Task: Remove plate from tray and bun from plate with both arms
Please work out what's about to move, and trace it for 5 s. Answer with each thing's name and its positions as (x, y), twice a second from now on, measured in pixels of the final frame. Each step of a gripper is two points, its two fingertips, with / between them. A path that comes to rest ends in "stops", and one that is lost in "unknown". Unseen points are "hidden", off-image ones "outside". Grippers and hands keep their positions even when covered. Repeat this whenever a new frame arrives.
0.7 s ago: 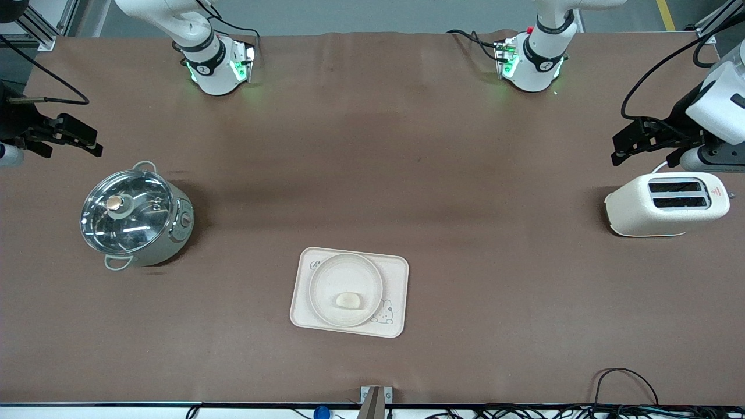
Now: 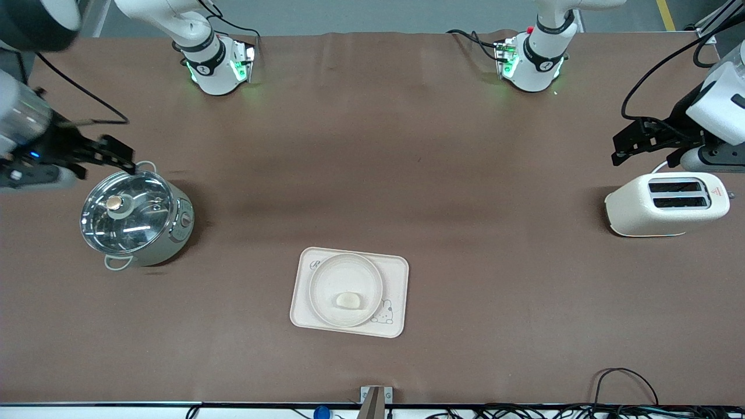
round cream plate: (346, 290) (346, 290) (346, 290) (346, 290) (346, 290) (346, 290) (348, 277) (354, 248) (357, 216) (356, 192) (357, 193)
small pale bun: (348, 300) (348, 300) (348, 300) (348, 300) (348, 300) (348, 300) (351, 288) (358, 259) (362, 227) (362, 201) (364, 201)
robot's left gripper: (616, 162)/(666, 163) (614, 161)/(665, 163) (612, 161)/(662, 164) (612, 161)/(663, 164) (612, 161)/(663, 164) (613, 161)/(664, 164) (614, 162)/(664, 164) (614, 162)/(665, 164) (614, 162)/(665, 164) (606, 147)/(655, 151) (515, 165)/(559, 167)
robot's right gripper: (87, 175)/(133, 171) (185, 238)/(219, 234) (267, 262)/(295, 261) (291, 285)/(319, 286) (296, 294)/(320, 295) (304, 293)/(317, 294) (317, 291)/(318, 291) (322, 270)/(323, 270) (322, 218)/(324, 218) (322, 199)/(329, 197) (301, 216)/(326, 210)

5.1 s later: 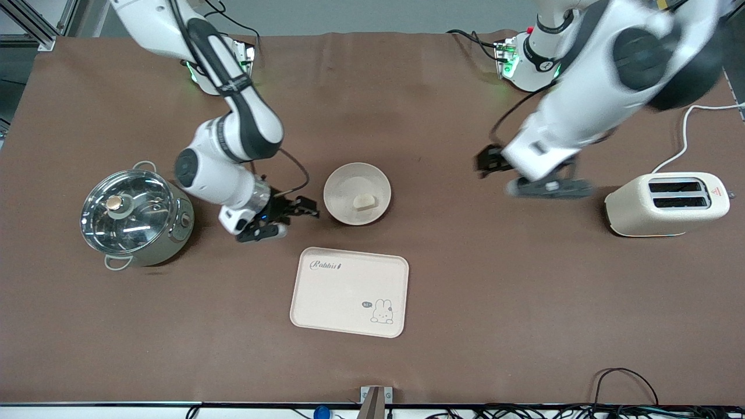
small pale bun: (364, 201) hidden hidden hidden hidden hidden hidden hidden hidden (514, 251) (514, 251)
robot's left gripper: (481, 175)/(523, 177) (375, 212)/(409, 213) (346, 209)/(376, 206) (349, 207)/(374, 204) (360, 209)/(366, 208) (387, 221)/(392, 220) (480, 258)/(485, 259) (507, 259)/(521, 261) (506, 261)/(541, 267) (553, 232)/(599, 235) (627, 159)/(676, 162)
robot's right gripper: (289, 222)/(316, 216) (167, 252)/(202, 246) (94, 260)/(131, 255) (54, 237)/(93, 232) (33, 230)/(74, 226) (36, 230)/(77, 226) (37, 230)/(78, 226) (26, 204)/(69, 205) (24, 183)/(70, 183) stops

